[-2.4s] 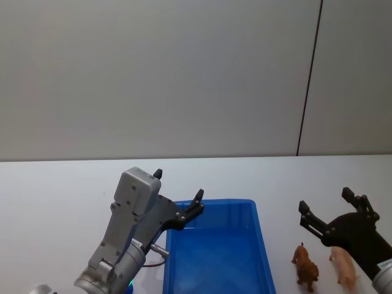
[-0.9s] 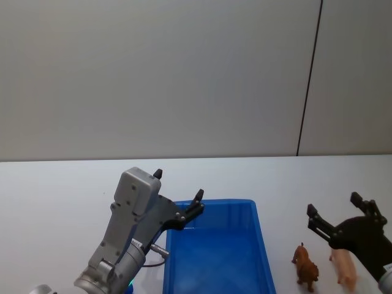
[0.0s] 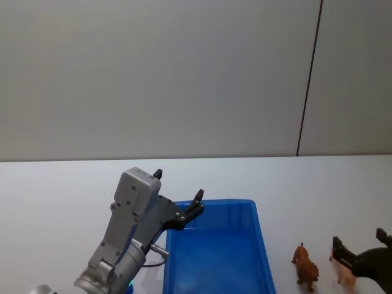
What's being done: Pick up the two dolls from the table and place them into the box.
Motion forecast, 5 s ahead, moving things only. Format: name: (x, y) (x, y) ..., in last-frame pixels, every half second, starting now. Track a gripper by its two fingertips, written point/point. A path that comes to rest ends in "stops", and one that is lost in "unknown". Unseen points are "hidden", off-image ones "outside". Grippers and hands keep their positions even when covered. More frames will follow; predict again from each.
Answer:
pink toy pig: (344, 266) (344, 266) (344, 266) (344, 262) (344, 246) (329, 222) (294, 206) (247, 217) (207, 257) stops
robot's right gripper: (335, 241)/(376, 233) (339, 254)/(379, 247) (330, 261)/(368, 253) (331, 269)/(353, 264) (337, 260)/(351, 257) (326, 229)/(340, 225) (288, 213)/(301, 208) (239, 217)/(255, 206) (217, 231)/(246, 212) (241, 228)/(273, 209) (271, 235)/(305, 217)

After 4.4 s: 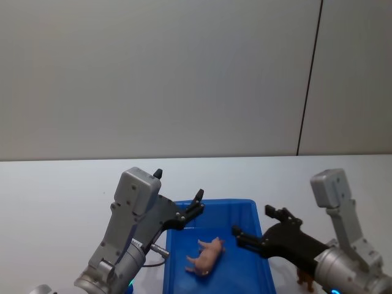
brown toy lion: (305, 267) (305, 267) (305, 267) (305, 267) (306, 266) (304, 259) (287, 231) (241, 230) (192, 275) stops
robot's right gripper: (234, 229)/(265, 210) (266, 232)/(300, 214) (285, 251)/(320, 234) (290, 268)/(322, 251) (297, 272)/(315, 262) (300, 267)/(314, 258) (283, 238)/(297, 228) (247, 223)/(263, 209) (238, 227)/(269, 203) (268, 226)/(302, 206) (286, 226)/(322, 209)

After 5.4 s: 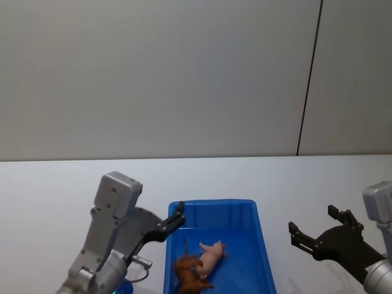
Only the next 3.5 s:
blue ball: (121, 288) (121, 288) hidden (119, 287) (119, 281) (118, 272) (136, 242) (169, 218)
robot's left gripper: (138, 189)/(178, 206) (117, 220)/(157, 234) (108, 249)/(146, 263) (104, 269)/(136, 281) (108, 281)/(122, 286) (112, 270)/(120, 274) (129, 237)/(135, 240) (165, 209)/(173, 214)

